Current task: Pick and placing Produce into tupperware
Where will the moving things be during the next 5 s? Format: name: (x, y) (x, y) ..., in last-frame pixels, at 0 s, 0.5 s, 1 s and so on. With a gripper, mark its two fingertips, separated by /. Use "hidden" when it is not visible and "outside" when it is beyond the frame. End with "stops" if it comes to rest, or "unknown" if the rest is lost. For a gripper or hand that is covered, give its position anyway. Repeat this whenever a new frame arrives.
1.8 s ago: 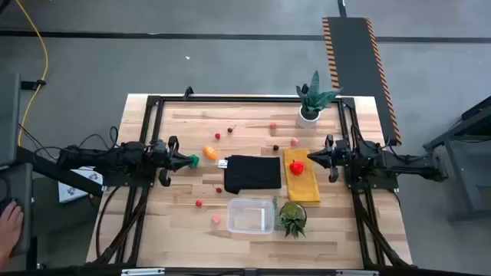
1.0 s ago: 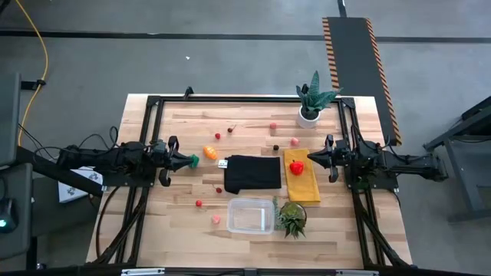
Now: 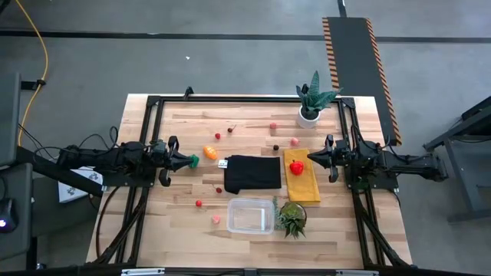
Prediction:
robot's right gripper: (306, 156)/(306, 156) (306, 156)/(306, 156) (307, 153)/(307, 153) (309, 149)/(309, 149) (324, 130)/(324, 130) (317, 127)/(320, 124) (300, 137)/(310, 133) (294, 148)/(306, 141) (297, 158)/(309, 152) (290, 162)/(301, 157) (289, 162)/(302, 156)

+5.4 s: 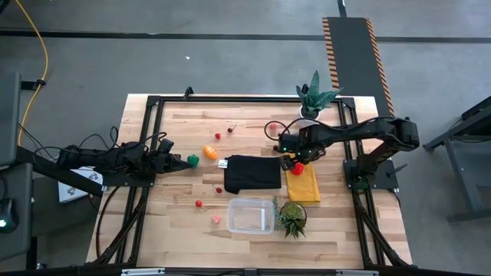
red bell pepper: (296, 167) (296, 168) (296, 169) (296, 169) (296, 169) (296, 169) (296, 169) (295, 168) (292, 165) (278, 157) (267, 157)
robot's right gripper: (290, 167)/(303, 162) (289, 169)/(303, 165) (289, 166)/(302, 163) (289, 168)/(302, 164) (289, 169)/(302, 165) (289, 172)/(302, 168) (288, 172)/(301, 168) (289, 172)/(300, 168) (286, 168)/(297, 164) (268, 156)/(278, 151) (256, 161)/(263, 153)

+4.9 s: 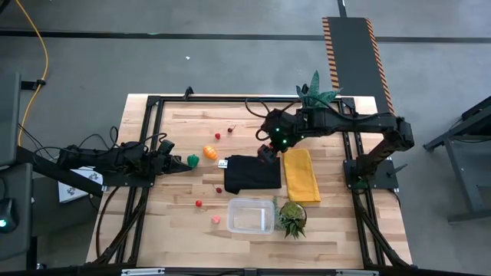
red bell pepper: (269, 153) (259, 173) (253, 195) (251, 196) (249, 197) (247, 199) (244, 202) (244, 210) (243, 213) stops
robot's right gripper: (258, 158)/(266, 150) (255, 183)/(259, 171) (251, 205)/(250, 191) (246, 208)/(247, 195) (244, 210)/(247, 198) (244, 210)/(246, 196) (243, 213)/(246, 198) (243, 219)/(247, 205) (244, 219)/(248, 205) (246, 221)/(250, 207) (242, 220)/(246, 206)

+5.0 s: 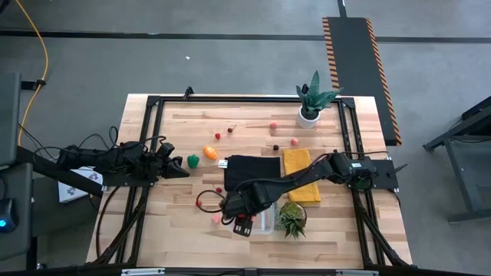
robot's right gripper: (242, 220)/(246, 206) (243, 221)/(248, 207) (241, 219)/(246, 206) (240, 220)/(245, 204) (239, 220)/(244, 204) (239, 201)/(244, 188) (255, 182)/(260, 174) (255, 169)/(260, 161) (261, 152)/(266, 144) (274, 129)/(280, 121) (290, 137)/(296, 131)

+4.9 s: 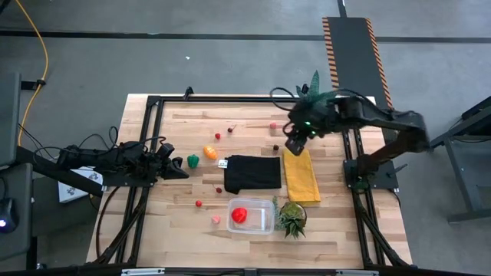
robot's left gripper: (189, 177)/(189, 177) (191, 172)/(191, 172) (193, 168)/(193, 168) stops
robot's right gripper: (287, 136)/(292, 129) (300, 145)/(306, 140) (300, 139)/(307, 135) (299, 138)/(306, 135) (292, 142)/(298, 138) stops

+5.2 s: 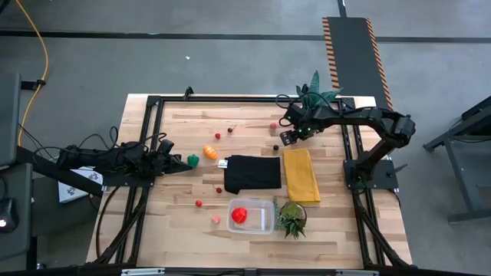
robot's right gripper: (289, 140)/(297, 138) (289, 140)/(297, 137) (289, 142)/(297, 139) (290, 143)/(297, 141) (291, 144)/(297, 142) (290, 145)/(297, 142) (291, 146)/(298, 143) (292, 145)/(297, 143) (292, 146)/(297, 144) (281, 136)/(286, 134) (271, 131)/(275, 128)

